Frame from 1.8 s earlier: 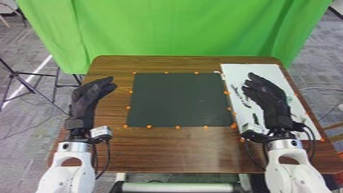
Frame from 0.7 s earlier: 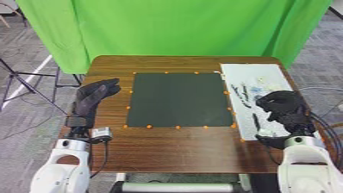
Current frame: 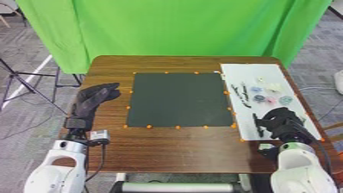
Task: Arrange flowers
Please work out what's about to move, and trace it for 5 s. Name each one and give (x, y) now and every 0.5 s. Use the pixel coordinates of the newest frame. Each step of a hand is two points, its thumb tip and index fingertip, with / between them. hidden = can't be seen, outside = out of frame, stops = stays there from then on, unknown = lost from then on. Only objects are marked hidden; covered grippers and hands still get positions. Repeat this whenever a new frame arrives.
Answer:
short dark green leafy sprig: (258, 125) (259, 126) (254, 127) (249, 126) (248, 125) (247, 125) (245, 124) (242, 125) (245, 117) (235, 102) (199, 100)
left robot hand: (108, 90)/(120, 84) (108, 91)/(121, 86) (109, 92)/(121, 86) (108, 91)/(121, 87) (104, 89)/(117, 85) (102, 87)/(115, 83) (102, 87)/(115, 84) (102, 88)/(115, 85) (102, 86)/(115, 83) (91, 82)/(104, 81) (67, 74)/(78, 76)
right robot hand: (271, 136)/(256, 122) (265, 138)/(255, 130) (261, 138)/(254, 133) (259, 137)/(253, 131) (259, 136)/(253, 128) (254, 136)/(247, 128) (248, 136)/(240, 130) (248, 134)/(242, 130) (252, 126)/(247, 122) (244, 113)/(239, 107) (208, 109)/(202, 104)

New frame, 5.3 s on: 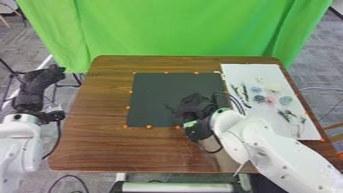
short dark green leafy sprig: (174, 111) (161, 110) (148, 110) (148, 109) (148, 108) (147, 106) (147, 106) (145, 110) (146, 112) stops
left robot hand: (55, 68)/(65, 69) (66, 79)/(72, 76) (77, 91)/(79, 84) (78, 88)/(81, 81) (80, 85)/(84, 77) (81, 84)/(85, 76) (82, 84)/(85, 75) (81, 84)/(85, 75) (80, 83)/(84, 75) (79, 83)/(84, 75) (75, 84)/(83, 77)
right robot hand: (181, 119)/(175, 114) (168, 119)/(163, 114) (155, 119)/(150, 115) (155, 118)/(149, 113) (154, 117)/(149, 112) (153, 116)/(148, 111) (152, 116)/(147, 110) (159, 114)/(152, 105) (189, 93)/(180, 78) (219, 72)/(208, 51) (251, 94)/(240, 78)

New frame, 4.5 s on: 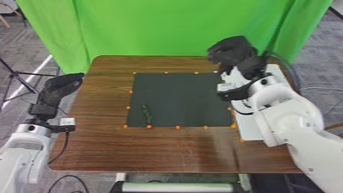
branched sprig with pale green buds: hidden hidden hidden (286, 116) (270, 103) (254, 90) (216, 96) (181, 105) (175, 108) (168, 112) (168, 112)
left robot hand: (79, 83)/(84, 75) (75, 84)/(83, 77) (71, 85)/(81, 80) (69, 85)/(80, 82) (69, 85)/(80, 81) (69, 84)/(80, 81) (69, 84)/(81, 81) (71, 84)/(82, 81) (73, 84)/(85, 82) stops
right robot hand: (219, 72)/(208, 51) (251, 94)/(240, 78) (282, 116)/(273, 105) (294, 124)/(286, 116) (278, 112)/(270, 106) (261, 100)/(254, 95) (225, 104)/(219, 99) (190, 111)/(185, 105) (183, 113)/(178, 107) (176, 115)/(170, 109) (175, 116)/(169, 110)

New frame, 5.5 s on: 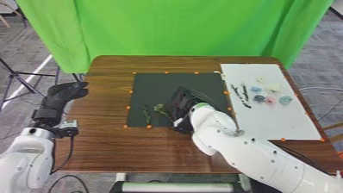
forked dark green sprig: (242, 95) (242, 95) (242, 95) (242, 95) (242, 95) hidden hidden (242, 95) (242, 95) (239, 95) (234, 94)
left robot hand: (77, 85)/(88, 83) (77, 85)/(88, 83) (78, 84)/(89, 83) (79, 84)/(90, 83) (80, 84)/(91, 83) (81, 84)/(92, 83) (82, 85)/(93, 84) (84, 86)/(95, 85) stops
right robot hand: (175, 116)/(167, 108) (177, 108)/(169, 95) (175, 112)/(164, 99) (173, 116)/(158, 103) (173, 116)/(156, 103) (186, 96)/(169, 80) (218, 88)/(202, 71) (260, 97)/(244, 82) (259, 103)/(244, 91) (249, 106)/(236, 98) (240, 104)/(232, 99)

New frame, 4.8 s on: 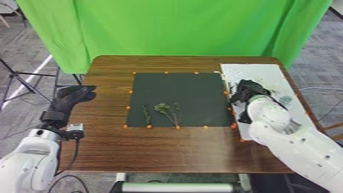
forked dark green sprig: (235, 95) (232, 94) (230, 88) (228, 83) (222, 93) (206, 106) (202, 108) (198, 108) (198, 108) (197, 110) (195, 110)
left robot hand: (86, 88)/(96, 86) (86, 88)/(96, 87) (85, 88)/(96, 87) (85, 88)/(95, 87) (84, 90)/(94, 89) (85, 91)/(95, 90) (85, 91)/(96, 91) (87, 92)/(98, 92) stops
right robot hand: (241, 104)/(230, 100) (239, 103)/(234, 98) (241, 97)/(236, 92) (243, 92)/(238, 87) (228, 101)/(223, 95) (217, 118)/(212, 113) (212, 121)/(207, 116) (209, 121)/(204, 115) (209, 121)/(203, 114) (209, 121)/(202, 114) (209, 121)/(201, 111)

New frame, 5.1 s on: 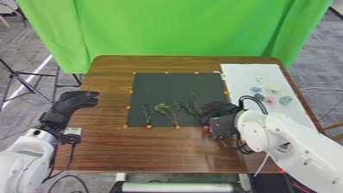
left robot hand: (89, 93)/(99, 93) (90, 93)/(100, 93) (91, 94)/(101, 93) (91, 93)/(102, 93) (92, 94)/(102, 94) (92, 95)/(103, 94) (93, 95)/(104, 95) (94, 95)/(105, 95) (96, 94)/(107, 94) (97, 94)/(108, 95) (98, 96)/(109, 96)
right robot hand: (209, 121)/(200, 110) (210, 120)/(202, 107) (212, 121)/(208, 107) (210, 122)/(207, 106) (205, 122)/(201, 109) (206, 121)/(199, 107) (207, 121)/(196, 106) (207, 120)/(195, 105) (207, 118)/(191, 102) (228, 91)/(216, 74) (241, 94)/(237, 82)

